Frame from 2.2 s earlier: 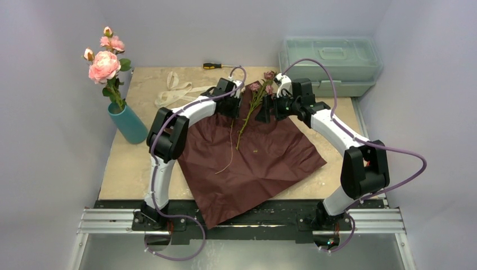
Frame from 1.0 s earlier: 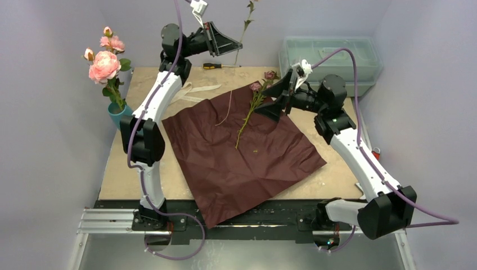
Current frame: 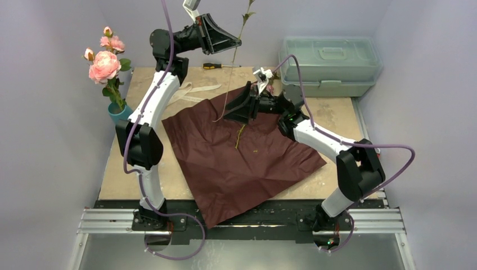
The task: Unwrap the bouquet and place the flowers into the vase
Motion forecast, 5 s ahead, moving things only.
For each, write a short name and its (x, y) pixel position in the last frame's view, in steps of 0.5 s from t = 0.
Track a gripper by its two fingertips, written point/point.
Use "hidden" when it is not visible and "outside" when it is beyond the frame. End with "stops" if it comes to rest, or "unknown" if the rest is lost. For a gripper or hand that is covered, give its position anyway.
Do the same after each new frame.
cream rose with thin stem: (235, 54) (233, 54) (231, 52) (226, 52) (176, 55) (76, 55) (46, 60) (44, 66) (45, 68) stops
robot's left gripper: (241, 41)/(240, 41) (239, 38)/(239, 38) (238, 39)/(238, 39) (233, 46)/(233, 47) (178, 36)/(179, 36) (82, 53)/(84, 53) (35, 61)/(35, 60) (33, 55)/(34, 55) (24, 50)/(25, 49) (34, 54)/(35, 53) (34, 54)/(35, 54)
robot's right gripper: (223, 115)/(223, 107) (220, 112)/(219, 112) (215, 106)/(215, 105) (221, 120)/(222, 116) (225, 124)/(228, 114) (228, 128)/(231, 118) (229, 129)/(231, 117) (230, 120)/(233, 108) (229, 117)/(232, 106) stops

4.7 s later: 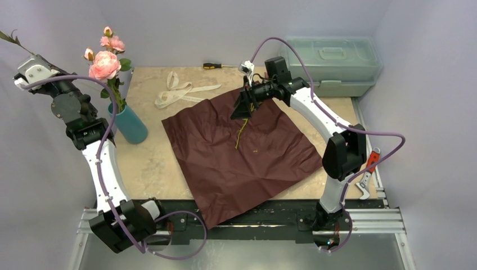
cream rose with thin stem: (47, 65) (48, 67) (57, 70) (73, 73) (88, 76) (94, 75) stops
robot's left gripper: (36, 55)/(37, 55) (36, 57)/(37, 56) (48, 67)/(49, 66) (83, 83)/(84, 83) (94, 93)/(103, 89) (88, 99)/(107, 92) (109, 124)/(132, 121) (156, 140)/(169, 148) (168, 139)/(179, 150) (170, 128)/(181, 139) (170, 117)/(183, 128)
robot's right gripper: (230, 117)/(233, 106) (229, 116)/(233, 106) (229, 114)/(233, 104) (230, 114)/(234, 104) (231, 113)/(235, 103) (232, 116)/(236, 106) (235, 116)/(241, 108) (254, 107)/(268, 107) (254, 94)/(267, 96) (250, 102)/(262, 103) (254, 102)/(256, 102)

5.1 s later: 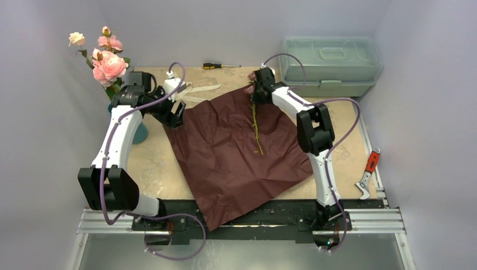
mauve rose sprig: (255, 106) (248, 94) (240, 82) (231, 72) (216, 70) (201, 68) (152, 85) (98, 75) (47, 53) (50, 52) (65, 65)
robot's left gripper: (171, 113)/(184, 123) (193, 94)/(204, 103) (219, 76)/(222, 81) (236, 76)/(236, 81) (238, 74)/(238, 74) (212, 72)/(213, 72) (156, 98)/(156, 98) (96, 102)/(98, 102) (46, 58)/(47, 57) (48, 51)/(50, 51) (72, 75)/(72, 75)
robot's right gripper: (254, 101)/(255, 101) (249, 76)/(249, 76) (240, 72)/(240, 72) (238, 82)/(238, 82) (237, 86)/(237, 84) (240, 91)/(240, 81) (240, 92)/(242, 81) (241, 97)/(242, 86) (239, 93)/(240, 81) (239, 92)/(240, 81) (237, 89)/(240, 79)

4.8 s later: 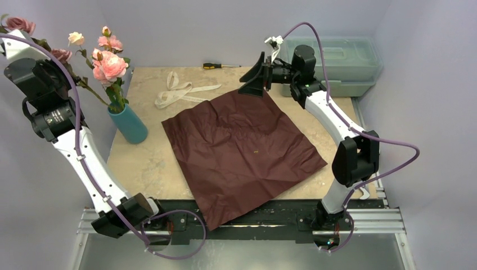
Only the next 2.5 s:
mauve rose sprig: (58, 60) (78, 77) (81, 77) stops
robot's left gripper: (63, 66)/(65, 66) (87, 86)/(88, 86) (99, 90)/(102, 89) (96, 102)/(111, 95) (100, 115)/(123, 107) (133, 120)/(156, 122)
robot's right gripper: (238, 90)/(240, 80) (237, 87)/(240, 78) (237, 87)/(241, 79) (237, 88)/(241, 79) (241, 98)/(244, 89) (251, 109)/(256, 95)

